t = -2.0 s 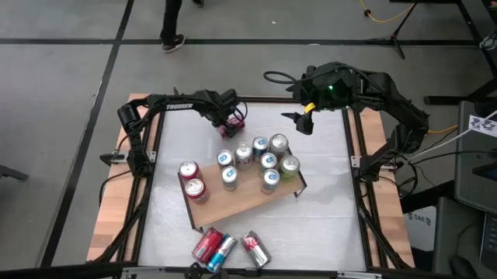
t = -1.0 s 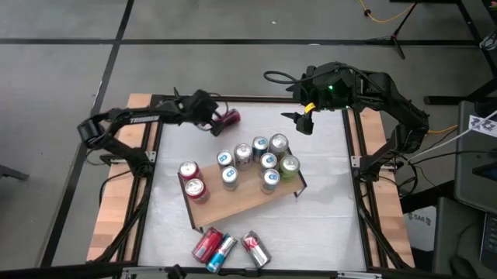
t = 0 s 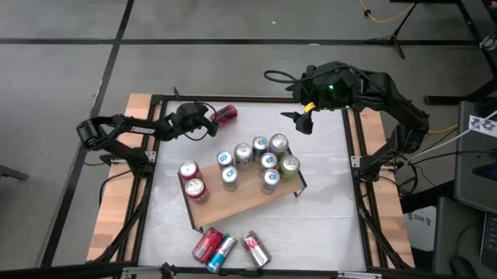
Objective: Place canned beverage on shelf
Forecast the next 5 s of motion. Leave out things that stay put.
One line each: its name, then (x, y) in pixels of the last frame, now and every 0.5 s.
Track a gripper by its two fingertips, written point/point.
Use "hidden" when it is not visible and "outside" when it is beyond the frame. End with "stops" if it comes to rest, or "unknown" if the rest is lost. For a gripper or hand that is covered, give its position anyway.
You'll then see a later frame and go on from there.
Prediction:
dark red soda can: (224, 115) (224, 115) (224, 116) (224, 116) (224, 116) (224, 116) (219, 121) (203, 124) (186, 126) (177, 132) (175, 135)
robot's left gripper: (209, 110)/(222, 120) (214, 114)/(225, 124) (214, 115)/(225, 124) (213, 114)/(225, 124) (214, 114)/(224, 123) (215, 115)/(224, 122) (210, 120)/(218, 127) (192, 123)/(201, 131) (176, 120)/(186, 129) (162, 128)/(174, 135) (164, 133)/(177, 137)

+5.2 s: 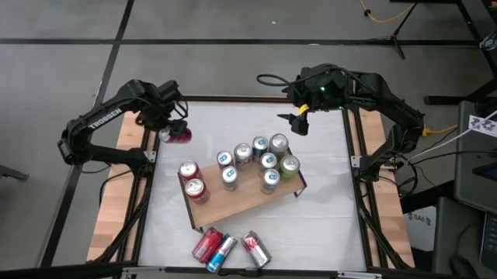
dark red soda can: (175, 135) (175, 135) (179, 138) (179, 123) (184, 117) stops
robot's left gripper: (164, 133)/(177, 137) (164, 134)/(178, 136) (168, 135)/(181, 139) (170, 118)/(180, 127) (181, 105)/(182, 118) (186, 106)/(184, 118) (187, 106)/(184, 121) (186, 106)/(185, 121) (187, 106)/(185, 121) (189, 107)/(188, 124) (194, 107)/(195, 124)

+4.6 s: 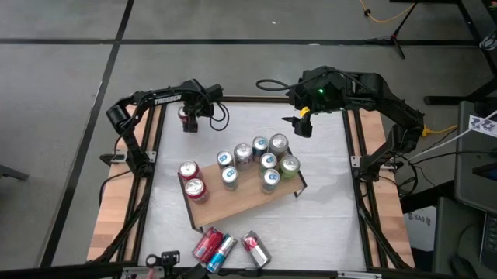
robot's left gripper: (189, 107)/(188, 124) (194, 106)/(196, 123) (193, 98)/(203, 112) (184, 95)/(198, 103) (181, 95)/(197, 101) (180, 108)/(196, 115) (179, 110)/(194, 118) (181, 109)/(197, 118) (180, 110)/(196, 118) (181, 111)/(194, 117) (186, 110)/(192, 119)

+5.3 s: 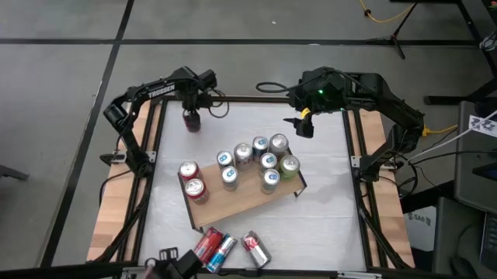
dark red soda can: (192, 120) (198, 124) (203, 126) stops
robot's left gripper: (192, 111)/(193, 122) (205, 116)/(200, 127) (208, 117)/(203, 131) (207, 116)/(202, 131) (206, 115)/(205, 132) (203, 116)/(209, 132) (201, 117)/(211, 131) (204, 109)/(215, 123) (197, 111)/(210, 123) (195, 116)/(210, 125) (193, 123)/(209, 132)

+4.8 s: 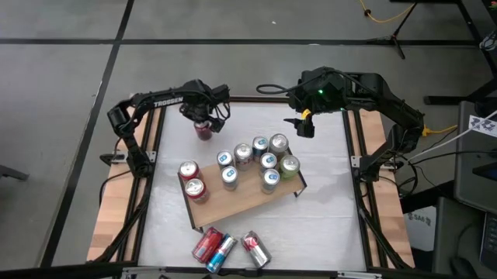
robot's left gripper: (196, 121)/(212, 130) (193, 125)/(209, 134) (193, 124)/(207, 134) (198, 123)/(204, 133) (202, 120)/(201, 132) (208, 117)/(205, 129) (210, 116)/(207, 130) (209, 115)/(206, 132) (208, 116)/(208, 133) (207, 117)/(211, 133) (206, 117)/(216, 131)

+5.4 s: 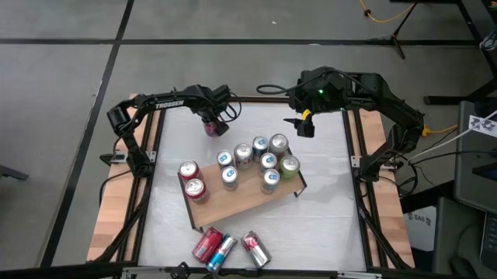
dark red soda can: (211, 125) (211, 125) (212, 125) (212, 125) (211, 119) (203, 109) (200, 121) (204, 134) (207, 148) (205, 157) (203, 165)
robot's left gripper: (209, 118)/(221, 131) (208, 117)/(221, 129) (208, 119)/(218, 129) (209, 121)/(217, 129) (209, 112)/(217, 122) (202, 101)/(210, 111) (194, 111)/(203, 122) (198, 127)/(207, 138) (201, 138)/(211, 150) (201, 147)/(211, 159) (205, 154)/(213, 167)

